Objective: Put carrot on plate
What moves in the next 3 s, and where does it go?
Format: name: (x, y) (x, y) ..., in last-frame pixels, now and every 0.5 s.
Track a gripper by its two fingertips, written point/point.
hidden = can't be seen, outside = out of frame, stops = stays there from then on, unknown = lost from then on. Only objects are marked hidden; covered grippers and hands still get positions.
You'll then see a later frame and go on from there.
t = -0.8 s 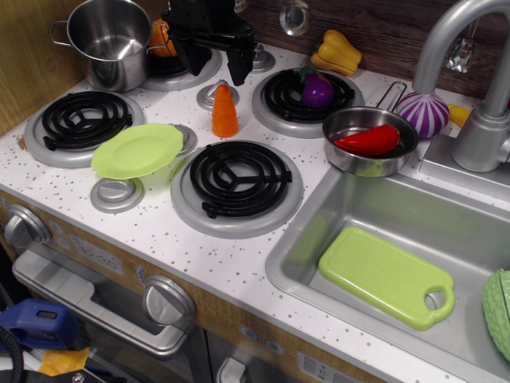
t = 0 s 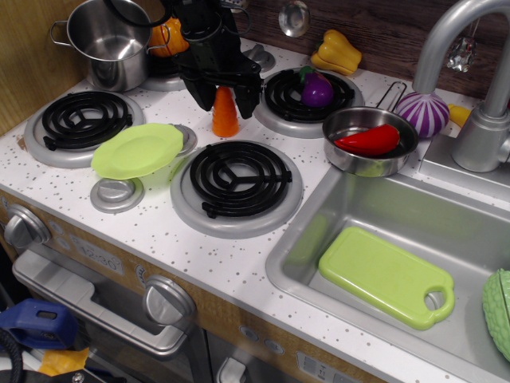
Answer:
orange toy carrot: (225, 113) (216, 101) (193, 95) (149, 98) (141, 120) (142, 133) (142, 135)
black robot gripper: (206, 110)/(246, 118) (200, 96)/(228, 103) (178, 89)/(200, 95) (133, 91)/(155, 97) (122, 114)/(146, 119) (120, 129)/(155, 134) (118, 132)/(164, 138)

